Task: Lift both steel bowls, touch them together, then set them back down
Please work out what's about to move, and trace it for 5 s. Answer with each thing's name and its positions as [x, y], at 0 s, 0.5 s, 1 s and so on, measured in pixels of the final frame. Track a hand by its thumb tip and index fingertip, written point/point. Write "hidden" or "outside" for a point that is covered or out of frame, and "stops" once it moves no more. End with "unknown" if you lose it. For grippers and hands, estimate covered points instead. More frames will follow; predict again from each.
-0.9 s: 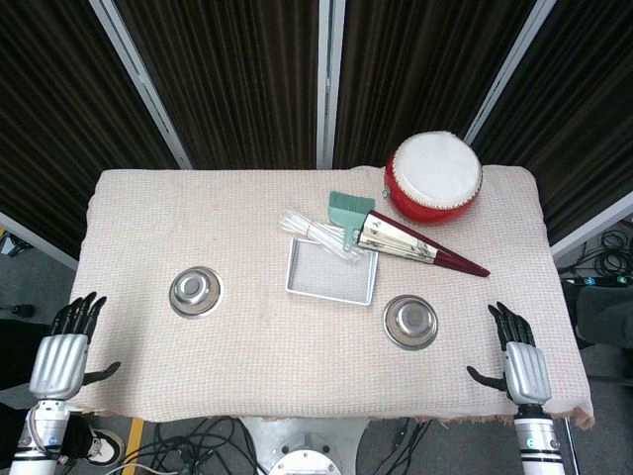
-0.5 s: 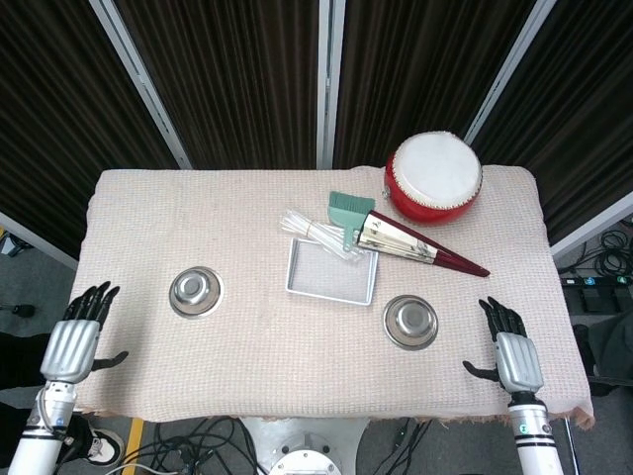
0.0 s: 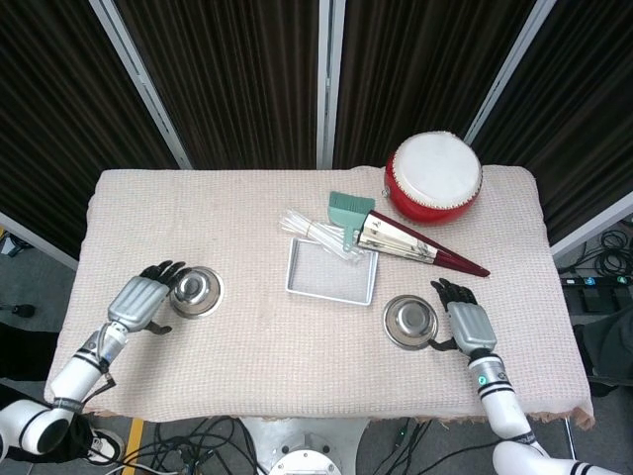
steel bowl: [196, 292] [196, 292] [196, 292] [197, 294] [202, 263] [239, 261] [276, 263] [286, 261] [284, 263] [242, 256] [175, 280]
steel bowl: [410, 322] [409, 322] [409, 321] [412, 318] [420, 296] [375, 269] [326, 256] [314, 259] [313, 261] [339, 262] [414, 300]
left robot hand: [171, 329]/[191, 268] [186, 323]/[215, 268] [188, 320]/[213, 273] [193, 319]/[215, 275] [200, 291]/[214, 243] [247, 292]/[245, 234] [288, 296]/[277, 231] [298, 294]/[289, 229] [297, 295]/[287, 231] [254, 288]/[240, 224] [177, 307]/[180, 256]
right robot hand: [429, 341]/[431, 282] [407, 342]/[403, 288] [408, 338]/[399, 291] [409, 334]/[404, 287] [414, 317]/[417, 272] [366, 295]/[375, 239] [316, 286]/[325, 225] [308, 287]/[312, 229] [309, 289]/[311, 230] [336, 291]/[341, 232] [407, 325]/[417, 275]

